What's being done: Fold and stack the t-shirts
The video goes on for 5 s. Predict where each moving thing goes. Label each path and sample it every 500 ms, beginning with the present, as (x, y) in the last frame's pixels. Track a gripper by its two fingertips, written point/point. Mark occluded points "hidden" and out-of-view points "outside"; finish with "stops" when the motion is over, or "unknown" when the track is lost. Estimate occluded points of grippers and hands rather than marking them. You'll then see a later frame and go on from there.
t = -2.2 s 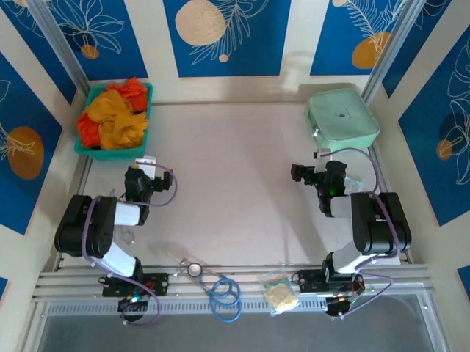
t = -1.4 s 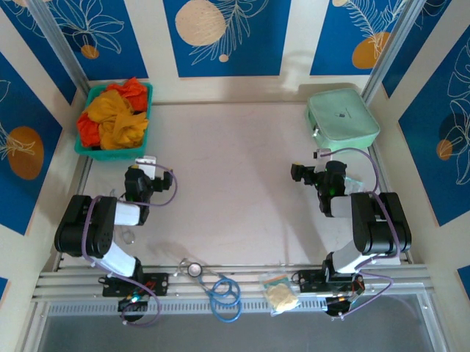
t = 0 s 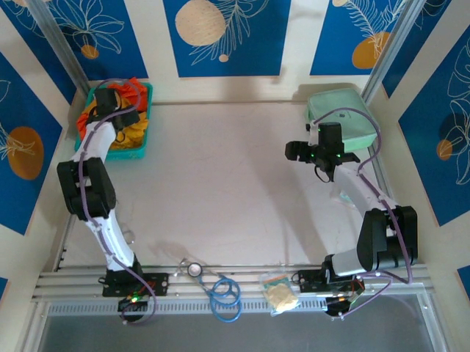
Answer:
mustard yellow t-shirt: (117, 121) (119, 123) (135, 129) (163, 138) (201, 165) (224, 182) (224, 183) (224, 183) (225, 184) (226, 183) (228, 159)
robot's left gripper: (110, 124)/(131, 116) (123, 118)/(124, 118) (121, 79)/(123, 78) (192, 125)/(193, 125) (260, 175)/(262, 175) (236, 160)/(260, 167) (165, 179)/(187, 175) (167, 177)/(185, 172) (178, 171)/(180, 170) (177, 174)/(177, 173) (176, 119)/(177, 118)
robot's right gripper: (291, 149)/(312, 150) (292, 151)/(308, 152) (291, 147)/(307, 147) (292, 145)/(309, 146) (305, 149)/(324, 153) (276, 175)/(292, 179) (244, 212)/(259, 218) (235, 200)/(251, 205) (248, 186)/(261, 188) (256, 184)/(256, 184) (273, 126)/(273, 126)

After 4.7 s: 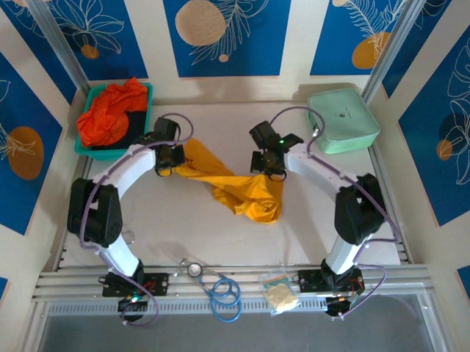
mustard yellow t-shirt: (228, 181) (228, 144) (230, 143) (241, 138) (248, 117) (246, 104) (241, 138) (236, 171) (234, 185) (234, 183) (234, 177)
robot's left gripper: (176, 162)/(176, 162) (178, 97)/(178, 97) (176, 109)/(177, 109) (178, 105)/(179, 105) (189, 72)/(190, 72) (185, 102)/(186, 102) (193, 194)/(194, 194) (164, 190)/(189, 191) (162, 188)/(186, 188) (175, 195)/(187, 195) (180, 191)/(181, 191)
robot's right gripper: (263, 169)/(263, 169) (276, 100)/(276, 100) (283, 115)/(283, 115) (312, 93)/(312, 93) (314, 47)/(315, 47) (313, 109)/(313, 109) (284, 207)/(284, 207) (254, 210)/(271, 212) (291, 181)/(302, 187) (289, 198)/(295, 201) (304, 162)/(304, 162)

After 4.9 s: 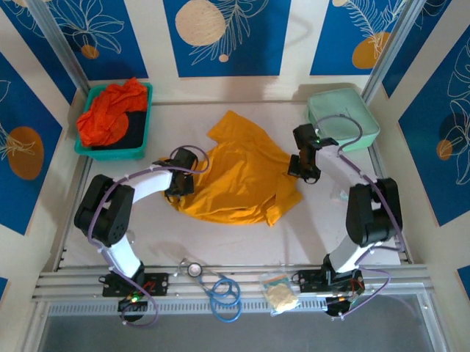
robot's left gripper: (180, 191)/(181, 191) (178, 190)/(182, 190) (180, 177)/(195, 177) (182, 169)/(199, 170) (240, 138)/(249, 140) (238, 146)/(246, 146) (231, 144)/(239, 144) (223, 145)/(231, 144) (233, 147)/(249, 146) (242, 148)/(258, 149) (229, 148)/(245, 148)
robot's right gripper: (300, 175)/(301, 175) (290, 175)/(300, 167) (301, 169)/(317, 160) (286, 164)/(309, 165) (286, 202)/(300, 206) (290, 212)/(296, 214) (309, 216)/(310, 217) (300, 234)/(309, 239) (303, 197)/(313, 202) (284, 176)/(297, 182) (300, 176)/(300, 176)

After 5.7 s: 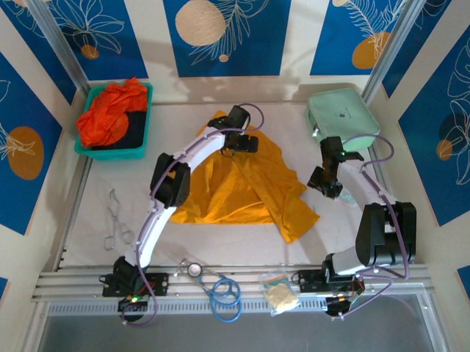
mustard yellow t-shirt: (239, 181) (239, 181) (239, 181) (240, 179) (242, 178) (252, 176) (261, 174) stops
robot's left gripper: (233, 146)/(253, 148) (188, 140)/(210, 141) (157, 181)/(177, 178) (159, 176)/(171, 173) (168, 167)/(168, 167) (172, 121)/(173, 121) (204, 122)/(206, 121) (182, 128)/(206, 128) (166, 182)/(173, 179) (169, 180)/(175, 177) (171, 174)/(176, 171)
robot's right gripper: (315, 187)/(326, 193) (270, 134)/(281, 135) (264, 142)/(275, 141) (268, 142)/(274, 141) (279, 144)/(279, 144) (309, 135)/(310, 135) (288, 146)/(302, 146) (245, 143)/(251, 143) (229, 155)/(230, 155) (238, 168)/(239, 168) (240, 167)/(240, 167)

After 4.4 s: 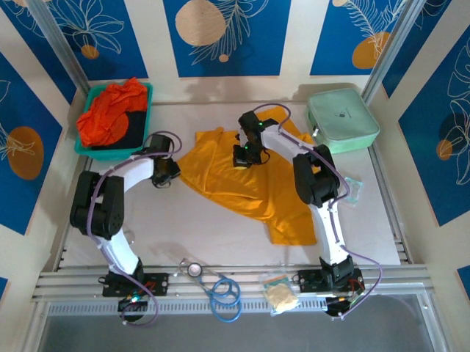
robot's left gripper: (168, 178)/(174, 175) (170, 175)/(176, 172) (171, 174)/(175, 172) (171, 174)/(178, 170) (169, 174)/(177, 169) (161, 168)/(170, 163) (162, 180)/(170, 176) (162, 182)/(171, 178) (163, 189)/(171, 185) (165, 193)/(172, 190) (174, 182)/(182, 178)
robot's right gripper: (237, 168)/(237, 168) (240, 167)/(240, 167) (240, 167)/(240, 167) (204, 156)/(214, 157) (207, 163)/(210, 163) (206, 173)/(215, 173) (207, 175)/(215, 175) (209, 179)/(216, 178) (215, 178)/(215, 178) (218, 159)/(218, 159) (220, 156)/(220, 156)

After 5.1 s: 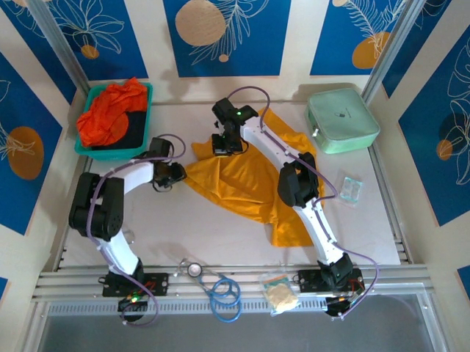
mustard yellow t-shirt: (261, 176) (261, 176) (255, 179) (249, 182) (246, 184) (247, 186) (254, 187) stops
robot's left gripper: (175, 181)/(183, 177) (177, 179)/(180, 177) (171, 174)/(172, 174) (151, 209)/(151, 209) (147, 227)/(147, 227) (143, 234)/(144, 234) (159, 232)/(160, 232) (148, 205)/(169, 195) (182, 152)/(200, 151) (196, 143)/(204, 143) (204, 145)/(204, 145)
robot's right gripper: (221, 155)/(221, 155) (221, 158)/(221, 158) (213, 157)/(224, 157) (234, 148)/(239, 150) (237, 147)/(244, 150) (248, 144)/(258, 149) (265, 150)/(274, 156) (244, 143)/(256, 146) (251, 163)/(262, 166) (268, 166)/(279, 169) (268, 166)/(279, 169)

